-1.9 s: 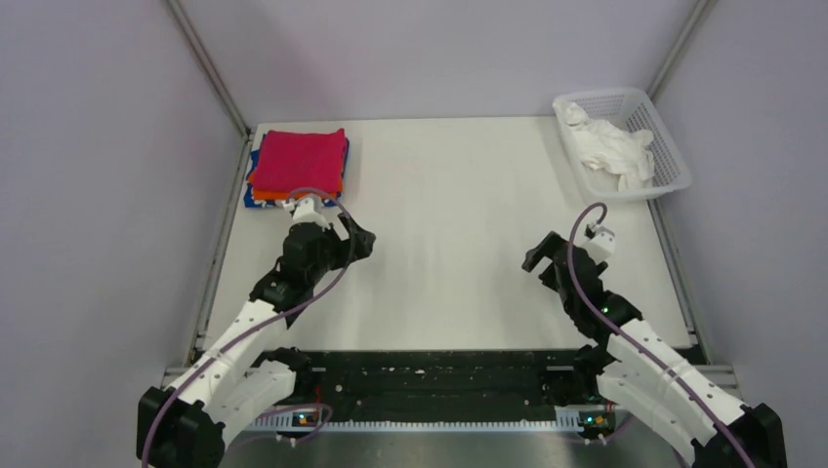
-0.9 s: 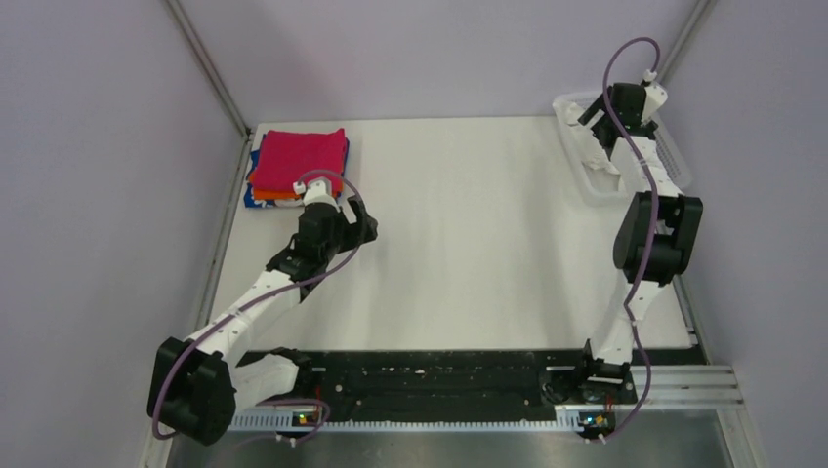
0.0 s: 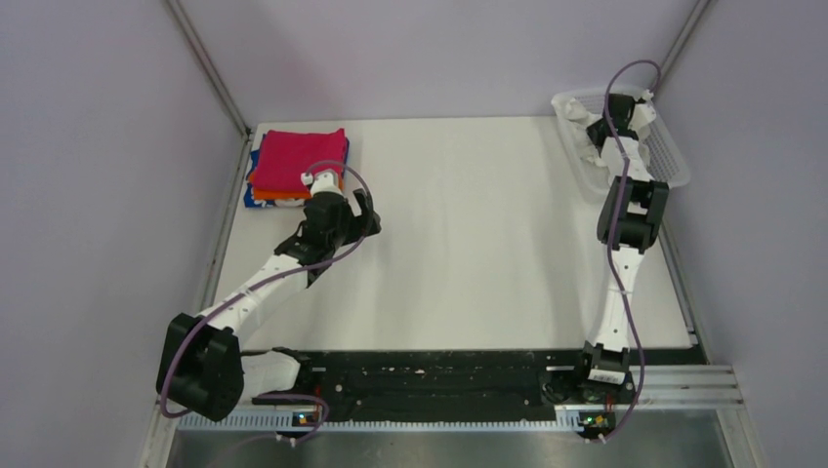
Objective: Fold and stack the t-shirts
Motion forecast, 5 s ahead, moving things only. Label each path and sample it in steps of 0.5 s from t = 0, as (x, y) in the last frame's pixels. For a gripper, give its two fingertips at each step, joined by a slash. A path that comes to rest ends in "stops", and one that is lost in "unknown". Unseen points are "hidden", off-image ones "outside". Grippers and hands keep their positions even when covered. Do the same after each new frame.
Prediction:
white t-shirt with brushstroke print: (609, 143) (598, 104) (470, 114) (450, 207) (441, 253) (441, 253) (441, 253) (437, 226) (418, 220) (419, 229) (419, 246)
robot's left gripper: (345, 228)/(377, 217) (339, 229)/(371, 217) (330, 237)/(361, 224) (324, 245)/(354, 229) (330, 264)/(361, 247) (348, 260)/(367, 249) (368, 249)/(368, 249) (352, 207)/(352, 207) (280, 173)/(280, 173) (264, 172)/(264, 172) (325, 203)/(350, 189)
robot's right gripper: (592, 134)/(592, 135) (612, 63)/(612, 63) (492, 35)/(492, 35) (500, 208)/(526, 208) (512, 219)/(548, 228) (506, 250)/(530, 257) (495, 244)/(506, 247) (519, 208)/(519, 208) (565, 145)/(566, 145) (585, 162)/(586, 162) (512, 201)/(546, 207)

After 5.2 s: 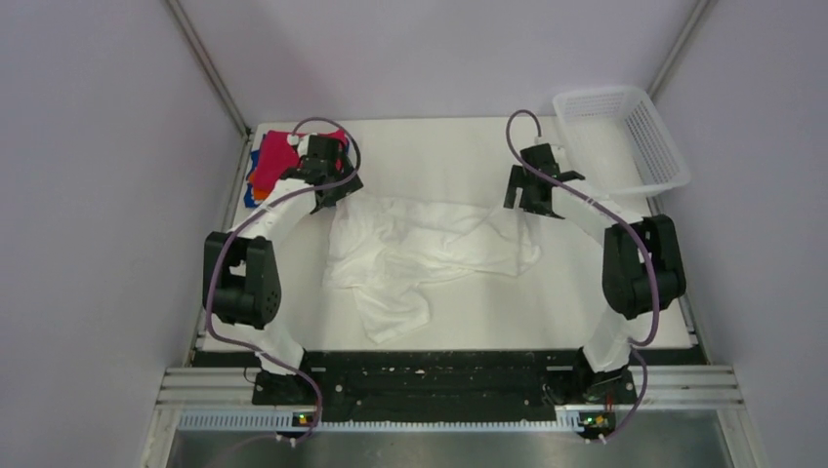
white t-shirt with brushstroke print: (418, 253) (418, 253) (418, 253) (418, 253) (418, 253) (418, 253) (417, 252) (417, 242) (418, 242) (424, 274) (429, 264)
robot's left gripper: (323, 204)/(354, 187) (311, 266)/(339, 245) (317, 288)/(341, 267) (339, 269)/(339, 269) (334, 257)/(334, 257) (337, 259)/(337, 259) (337, 256)/(337, 256) (306, 191)/(306, 191) (186, 174)/(186, 174) (181, 104)/(181, 104) (331, 130)/(332, 130)
robot's right gripper: (514, 205)/(549, 212) (517, 232)/(549, 247) (504, 261)/(525, 269) (503, 267)/(514, 272) (500, 271)/(511, 275) (497, 256)/(508, 259) (506, 259)/(507, 259) (541, 187)/(541, 188) (664, 152)/(664, 151) (660, 144)/(661, 144) (546, 178)/(546, 178)

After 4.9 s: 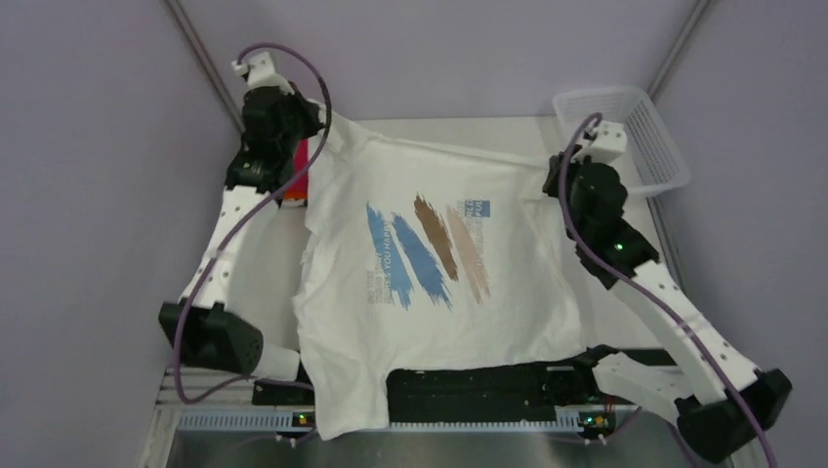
white t-shirt with brushstroke print: (428, 261) (433, 277) (433, 278) (433, 277) stops
robot's left gripper: (313, 105)/(313, 105) (337, 155)/(366, 144) (369, 182)/(400, 171) (369, 231)/(399, 219) (359, 229)/(388, 214) (356, 229)/(384, 214) (363, 213)/(391, 197) (375, 193)/(397, 180) (385, 185)/(390, 182) (396, 160)/(396, 160) (405, 146)/(431, 136)
robot's right gripper: (557, 155)/(557, 155) (523, 172)/(555, 183) (481, 209)/(516, 205) (509, 225)/(544, 220) (555, 225)/(590, 223) (589, 208)/(627, 216) (514, 210)/(548, 216) (510, 207)/(542, 213) stops

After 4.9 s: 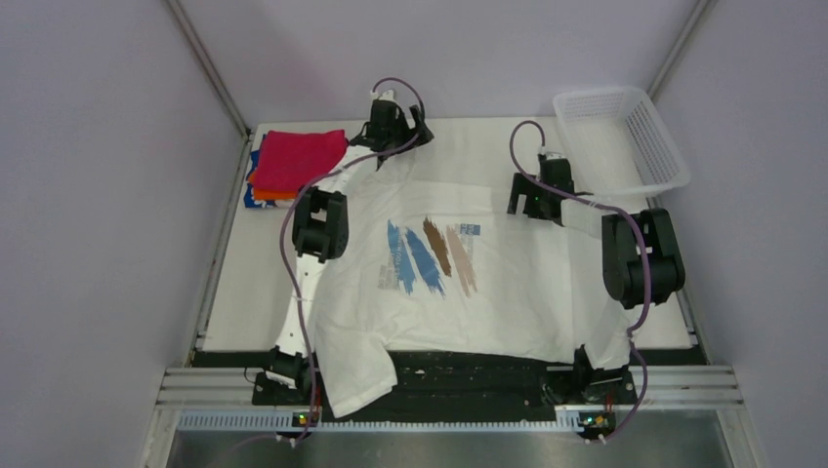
white t-shirt with brushstroke print: (431, 271) (431, 271) (431, 271) (432, 268) (436, 245) (437, 238) (437, 238) (442, 234) (447, 231) stops
robot's left gripper: (405, 146)/(430, 135) (372, 145)/(405, 135) (366, 199)/(397, 189) (375, 189)/(403, 176) (375, 167)/(398, 148) (377, 163)/(400, 145) (382, 162)/(411, 149) (380, 194)/(410, 183) (387, 184)/(416, 173) (375, 189)/(408, 180) (356, 324)/(389, 322)
robot's right gripper: (509, 207)/(542, 212) (523, 198)/(558, 202) (513, 187)/(546, 191) (504, 179)/(535, 184) (498, 149)/(527, 156) (499, 150)/(528, 155) (493, 195)/(527, 196) (498, 208)/(532, 211) (508, 201)/(541, 204) (522, 187)/(558, 195) (532, 211)/(565, 226)

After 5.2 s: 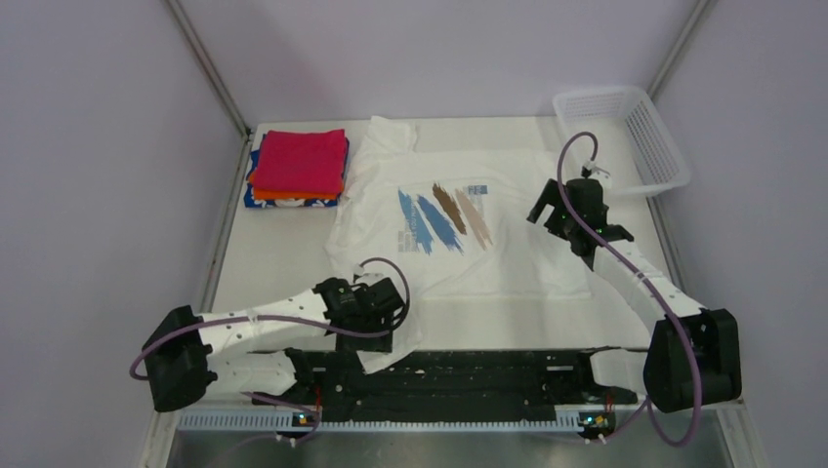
white t-shirt with brushstroke print: (448, 230) (448, 230) (449, 226) (449, 225) (449, 224) (449, 223) (449, 220) (449, 212) (450, 205) stops
robot's left gripper: (356, 350)/(385, 350) (373, 368)/(376, 368) (385, 335)/(385, 335) (384, 316)/(384, 316) (381, 309)/(381, 309) (381, 306)/(381, 306) (389, 273)/(389, 273) (377, 227)/(377, 227) (367, 206)/(367, 206) (370, 186)/(370, 186) (368, 180)/(372, 180)
robot's right gripper: (534, 211)/(567, 226) (548, 211)/(580, 231) (562, 244)/(589, 272) (564, 292)/(583, 316) (570, 292)/(574, 297) (572, 290)/(573, 290) (569, 271)/(569, 272) (566, 242)/(566, 243) (568, 229)/(568, 229) (568, 225)/(569, 225) (566, 218)/(567, 218)

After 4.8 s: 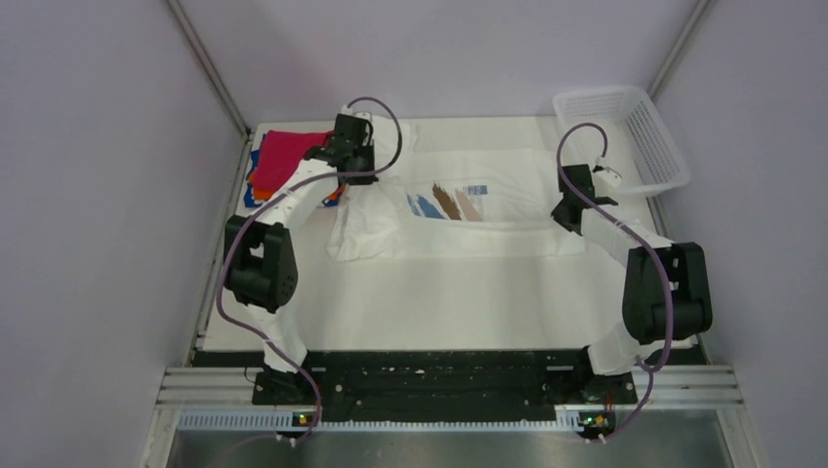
white t-shirt with brushstroke print: (450, 200) (450, 200) (450, 200) (449, 210) (445, 252) (444, 273) stops
robot's left gripper: (370, 180)/(370, 180) (357, 174)/(383, 172) (372, 222)/(399, 213) (374, 238)/(400, 227) (366, 296)/(395, 283) (356, 307)/(385, 292) (355, 272)/(388, 259) (352, 173)/(385, 161) (359, 169)/(383, 164) (360, 162)/(383, 158) (368, 168)/(385, 162)
robot's right gripper: (567, 219)/(567, 219) (553, 204)/(572, 216) (510, 214)/(541, 227) (510, 233)/(539, 248) (511, 276)/(542, 292) (513, 296)/(543, 315) (517, 263)/(549, 281) (517, 223)/(551, 239) (526, 226)/(560, 242) stops

